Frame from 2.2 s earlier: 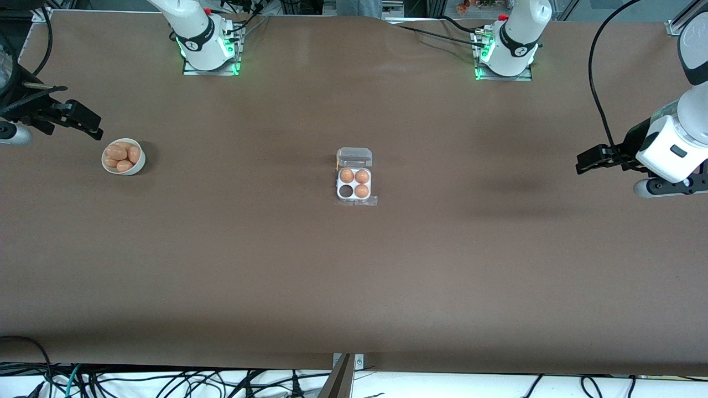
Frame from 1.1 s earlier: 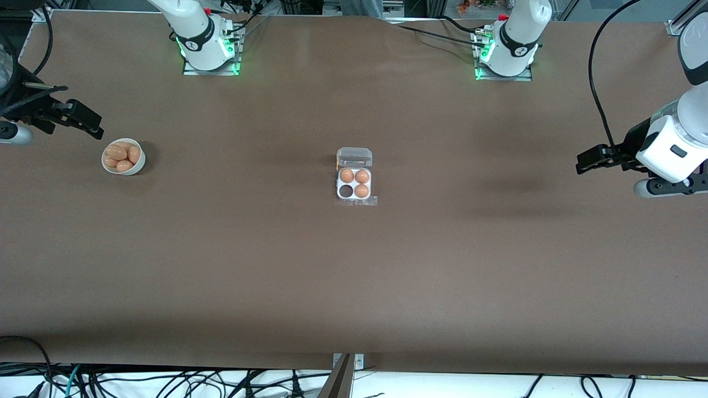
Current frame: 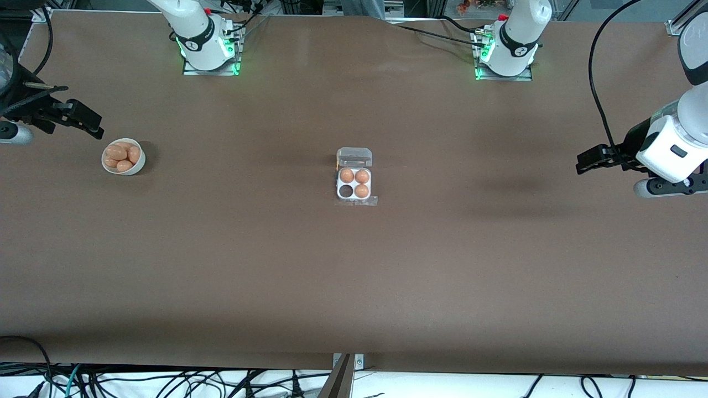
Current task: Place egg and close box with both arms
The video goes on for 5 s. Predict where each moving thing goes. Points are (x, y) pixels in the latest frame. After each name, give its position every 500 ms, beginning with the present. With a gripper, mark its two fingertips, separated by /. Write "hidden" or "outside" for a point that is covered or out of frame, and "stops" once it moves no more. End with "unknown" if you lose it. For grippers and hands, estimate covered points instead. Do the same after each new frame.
robot's right gripper: (55, 130)/(99, 135) (61, 134)/(105, 137) (77, 156)/(115, 160) (71, 165)/(104, 163) (95, 163)/(122, 158) (93, 157)/(119, 152) (103, 155)/(126, 150) (113, 153)/(125, 151) (113, 154)/(125, 151) (109, 161)/(122, 159) (165, 177)/(180, 178)

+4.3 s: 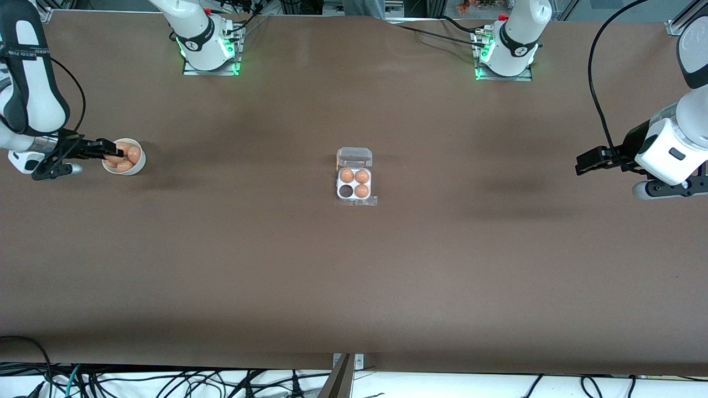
brown egg: (117, 153) hidden hidden hidden hidden (345, 191) stops
robot's left gripper: (579, 170)/(620, 167) (578, 170)/(619, 167) (578, 170)/(619, 167) (578, 170)/(619, 167) (578, 170)/(619, 167) (578, 170)/(619, 167) (578, 170)/(619, 167) (579, 170)/(619, 167) (573, 170)/(603, 168) (522, 157)/(534, 155) (435, 131)/(440, 131)
robot's right gripper: (109, 156)/(121, 154) (136, 174)/(150, 173) (220, 177)/(235, 181) (300, 177)/(315, 183) (333, 182)/(347, 188) (339, 182)/(353, 188) (343, 181)/(357, 188) (337, 181)/(360, 192) (312, 199)/(340, 210) (247, 210)/(278, 217) (161, 203)/(197, 208)

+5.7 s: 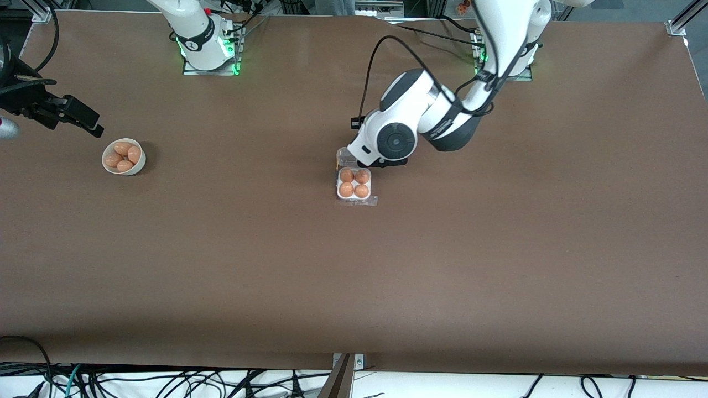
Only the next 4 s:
robot's left gripper: (371, 117)/(375, 117) (359, 126)/(360, 126) (359, 135)/(359, 135) (360, 155)/(361, 155) (378, 193)/(391, 189) (451, 210)/(488, 195) (548, 214)/(590, 203) (619, 169)/(664, 163) (595, 167)/(638, 163)

